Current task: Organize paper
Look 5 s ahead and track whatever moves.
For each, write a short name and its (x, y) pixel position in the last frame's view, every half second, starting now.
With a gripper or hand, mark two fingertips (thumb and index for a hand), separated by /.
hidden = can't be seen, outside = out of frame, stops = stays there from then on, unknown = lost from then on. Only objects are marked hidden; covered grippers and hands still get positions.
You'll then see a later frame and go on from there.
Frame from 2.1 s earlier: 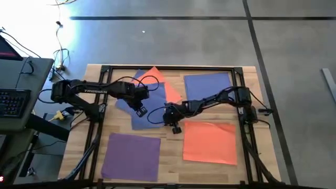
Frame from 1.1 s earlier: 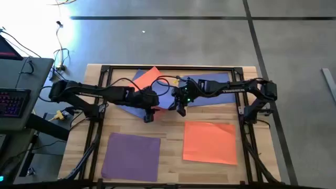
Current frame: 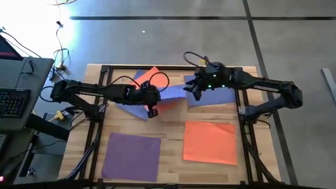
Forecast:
blue paper sheet: (169, 93) (166, 94) (166, 94) (168, 101) (176, 83) (189, 75) (199, 76) (204, 84) (207, 86) (209, 87) (210, 88)
left gripper: (158, 104)/(158, 102) (155, 103)/(155, 101) (150, 104)/(149, 102) (150, 101)/(149, 99) (148, 78)/(147, 77) (151, 67)/(151, 66) (156, 62)/(155, 61) (158, 61)/(158, 59) (159, 61)/(159, 59) (160, 62)/(160, 60) (163, 65)/(162, 64)
right gripper: (183, 89)/(185, 87) (180, 110)/(182, 101) (176, 116)/(177, 108) (178, 118)/(178, 115) (187, 93)/(187, 91) (201, 79)/(201, 78) (212, 76)/(213, 75) (218, 80)/(218, 79) (222, 83)/(222, 81) (227, 88)/(228, 87) (232, 93)/(233, 92)
hand on the right: outside outside outside outside outside outside outside (280, 19)/(281, 24) (250, 38)/(249, 42) (224, 53)/(222, 55) (203, 65)/(200, 66)

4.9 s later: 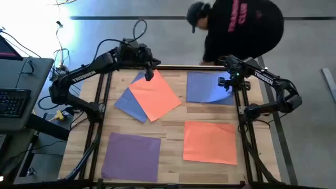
orange paper sheet: hidden hidden (217, 58) (220, 48) (223, 38) (237, 19) (255, 7) (264, 12) hidden hidden (265, 1)
left gripper: (161, 63)/(160, 61) (167, 72)/(167, 70) (169, 76)/(168, 74) (169, 76)/(168, 74) (169, 76)/(168, 74) (169, 76)/(168, 74) (165, 77)/(165, 76) (157, 82)/(156, 81) (145, 93)/(145, 91) (139, 99)/(138, 97) (141, 98)/(140, 97)
right gripper: (232, 92)/(233, 91) (229, 98)/(233, 96) (224, 109)/(232, 104) (225, 109)/(232, 104) (225, 109)/(233, 104) (227, 108)/(234, 103) (221, 111)/(226, 105) (202, 118)/(205, 112) (189, 107)/(194, 103) (181, 102)/(187, 98) (180, 104)/(184, 100)
hand on the right: (203, 65)/(200, 66) outside (213, 44)/(211, 46) (218, 34)/(216, 36) (223, 24)/(221, 26) (249, 10)/(249, 12) (270, 3)/(271, 6) (263, 7)/(262, 11) (261, 7)/(259, 11) (262, 5)/(261, 8) (267, 0)/(268, 2)

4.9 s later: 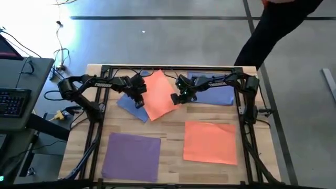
orange paper sheet: (157, 95) (157, 95) (159, 100) (178, 124) (198, 135) (206, 138) (205, 142) (202, 145) (212, 145) stops
orange paper sheet: (265, 1) hidden (265, 3) (260, 8) (265, 24) (285, 43) (301, 53) hidden hidden hidden hidden
left gripper: (141, 98)/(140, 97) (141, 98)/(140, 97) (146, 89)/(145, 87) (148, 83)/(147, 82) (148, 82)/(148, 81) stops
right gripper: (180, 104)/(185, 99) (178, 103)/(181, 101) (176, 99)/(178, 97) (193, 110)/(193, 109) (212, 123)/(213, 121) (221, 127)/(221, 125) (220, 130)/(220, 128) (218, 131)/(218, 129) (226, 131)/(227, 129) stops
hand on the left: outside outside outside (262, 6)/(259, 4) (264, 16)/(261, 15) (272, 37)/(268, 37) (281, 55)/(277, 56) outside outside outside outside
hand on the right: (267, 0)/(268, 2) (269, 0)/(270, 2) (265, 8)/(265, 13) (268, 20)/(269, 24) (280, 47)/(280, 50) (305, 58)/(305, 63) (319, 37)/(319, 41) outside outside outside outside

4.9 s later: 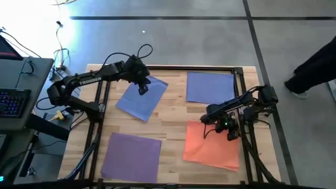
blue paper sheet: (142, 96) (142, 96) (142, 96) (142, 96) (142, 96) (142, 96) (145, 98) (153, 109) stops
left gripper: (151, 83)/(150, 81) (151, 83)/(150, 81) (150, 83)/(150, 82) (141, 86)/(140, 85) (130, 95)/(129, 93) (126, 102)/(125, 101) (126, 107)/(125, 105) (133, 112)/(133, 110) stops
right gripper: (225, 133)/(227, 128) (223, 133)/(225, 125) (205, 135)/(208, 125) (184, 97)/(188, 89) (170, 82)/(176, 75) (164, 80)/(172, 74) (162, 96)/(169, 89) (166, 108)/(173, 101) (177, 108)/(183, 101) stops

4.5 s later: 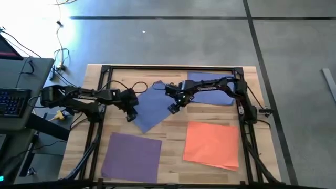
blue paper sheet: (154, 107) (154, 106) (154, 106) (157, 105) (170, 98) (182, 91) (194, 85) (203, 86) (212, 88) stops
left gripper: (135, 112)/(134, 111) (135, 112)/(134, 111) (135, 112)/(134, 111) (135, 111)/(135, 110) (138, 105)/(138, 103) (141, 98)/(141, 97) (144, 94)/(143, 92) stops
right gripper: (177, 108)/(183, 102) (178, 106)/(182, 101) (178, 103)/(181, 101) (180, 101)/(182, 99) (191, 95)/(193, 94) (203, 90)/(204, 88) (213, 86)/(215, 85) (222, 92)/(224, 91) (234, 98)/(235, 97) stops

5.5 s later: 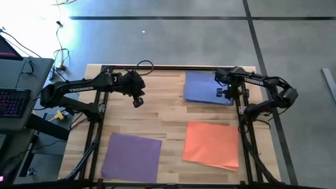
blue paper sheet: (210, 88) (210, 88) (211, 88) (212, 88) (212, 88) (212, 88) (212, 88) (209, 90) (205, 91) (197, 93) (195, 94)
blue paper sheet: (208, 87) (207, 87) (210, 87) (213, 87) (214, 87) (214, 87) (213, 87) (209, 89) (205, 91) (197, 93) (195, 93)
blue paper stack: (211, 89) (211, 89) (211, 88) (212, 88) (212, 88) (212, 88) (212, 88) (209, 90) (205, 91) (197, 93) (195, 94)
right gripper: (227, 99)/(236, 98) (206, 92)/(215, 90) (195, 93)/(202, 91) (187, 96)/(191, 94) (190, 90)/(193, 88) (212, 90)/(215, 89) (205, 98)/(207, 97) (204, 97)/(206, 96) (202, 99)/(205, 98) (200, 99)/(202, 98) (204, 96)/(206, 95)

